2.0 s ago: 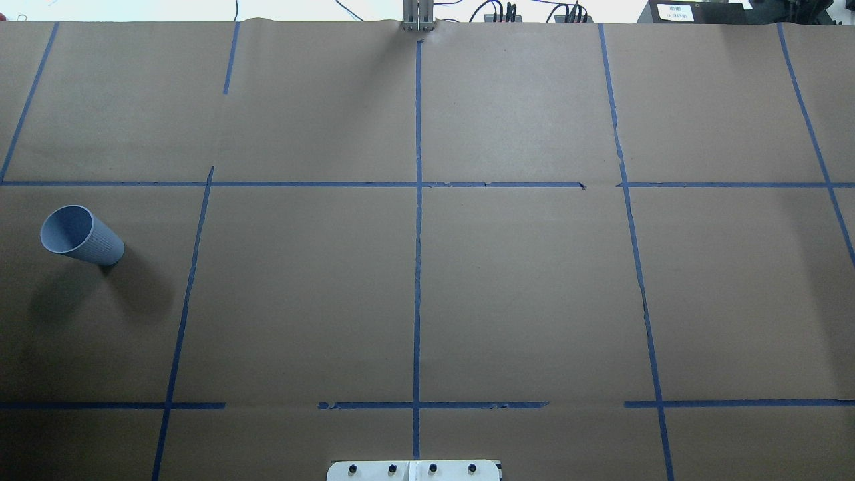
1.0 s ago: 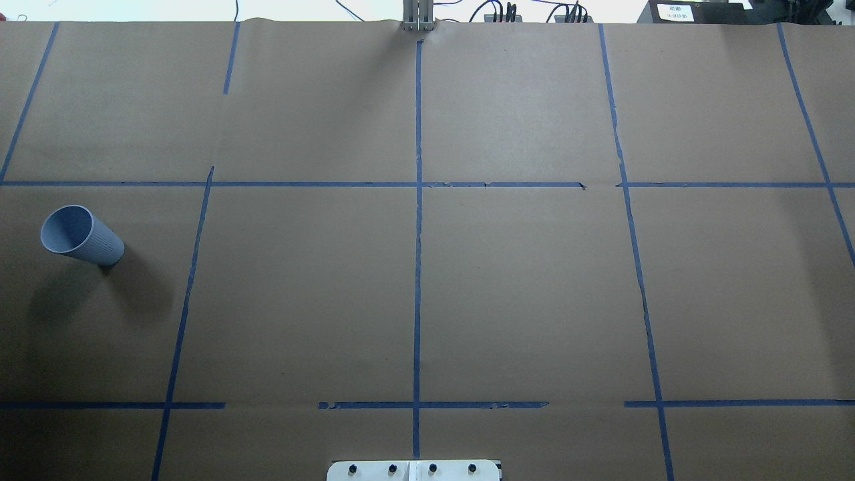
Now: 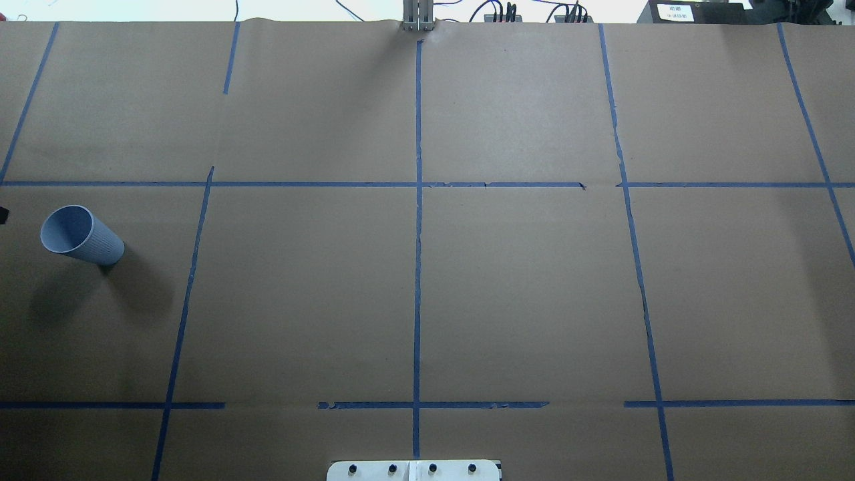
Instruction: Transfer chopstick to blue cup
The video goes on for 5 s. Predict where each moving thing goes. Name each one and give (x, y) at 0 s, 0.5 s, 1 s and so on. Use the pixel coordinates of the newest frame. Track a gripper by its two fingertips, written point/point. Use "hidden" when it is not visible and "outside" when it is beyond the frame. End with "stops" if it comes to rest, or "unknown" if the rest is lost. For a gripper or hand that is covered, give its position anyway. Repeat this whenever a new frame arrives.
blue cup: (83, 235) (83, 235) (83, 235) (83, 235) (83, 235) (83, 235) (111, 209) (197, 190) (356, 210) (424, 235) (420, 236)
robot's left gripper: outside outside/(41, 233) (2, 230)/(54, 230) (13, 231)/(64, 231) (29, 238)/(78, 239) (51, 242)/(70, 242) (79, 219)/(81, 219) (219, 194)/(221, 194) (371, 227)/(373, 227) (400, 240)/(402, 239) (396, 242)/(400, 242)

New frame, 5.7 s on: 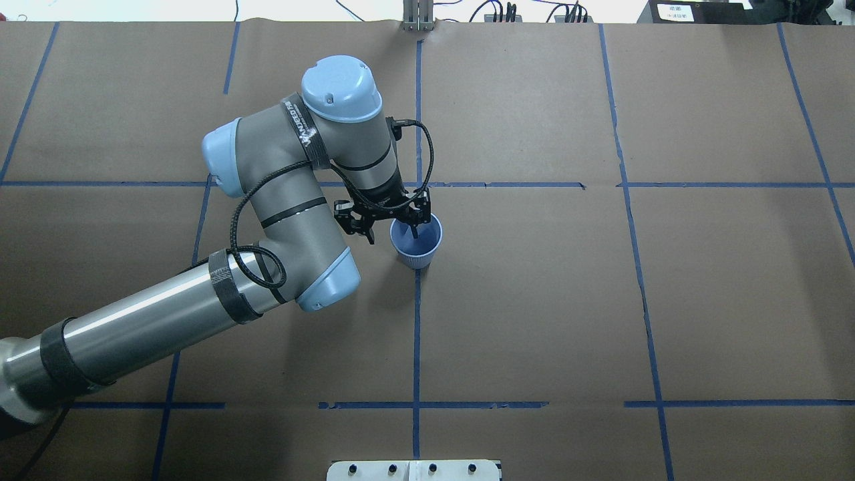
robot's left gripper: (357, 226)/(407, 218) (320, 199)/(375, 186) (257, 185)/(313, 170) (247, 181)/(303, 166) stops

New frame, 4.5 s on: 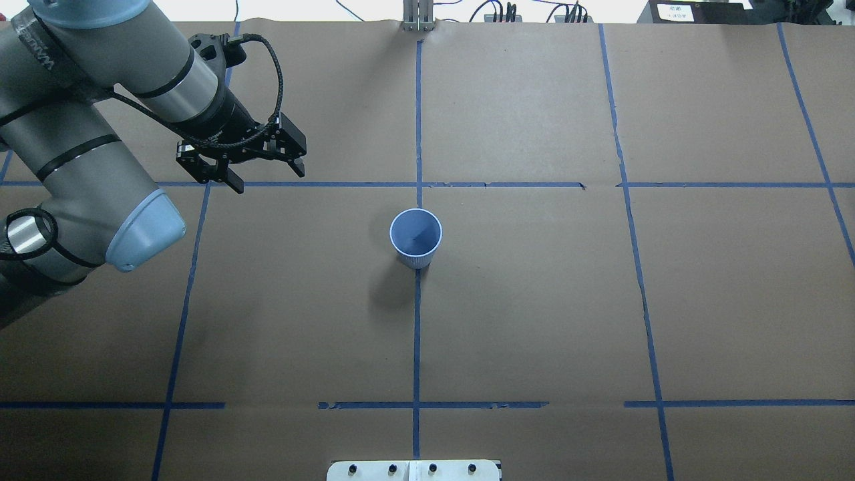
pink chopstick: hidden hidden hidden hidden hidden hidden (604, 99) (539, 116) (462, 140) (419, 173) (413, 190)
robot's left gripper: (244, 187)/(299, 172) (245, 186)/(300, 171) (244, 187)/(300, 172) (237, 191)/(293, 176) (195, 180)/(250, 169) (90, 142)/(144, 143) (7, 118)/(60, 128) outside/(10, 115) outside stops
robot's right gripper: outside outside outside outside outside outside outside (547, 41)/(555, 41) (444, 85)/(452, 86) (405, 121)/(412, 120) (401, 145)/(408, 145)

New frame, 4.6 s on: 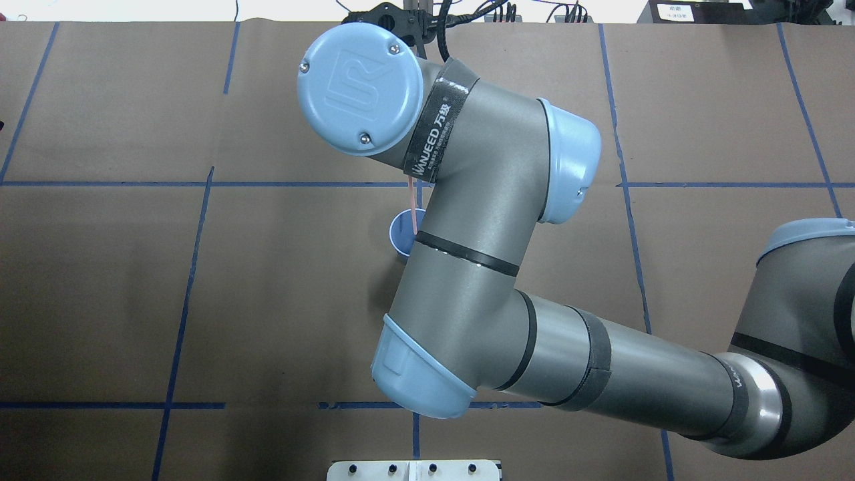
pink chopstick: (412, 180) (413, 193) (415, 199) stops
robot's right gripper: (403, 125)/(410, 124) (401, 148)/(408, 147) (381, 145)/(424, 143) (427, 114)/(497, 115) (602, 121)/(674, 108) (772, 111)/(835, 93) outside outside outside outside outside

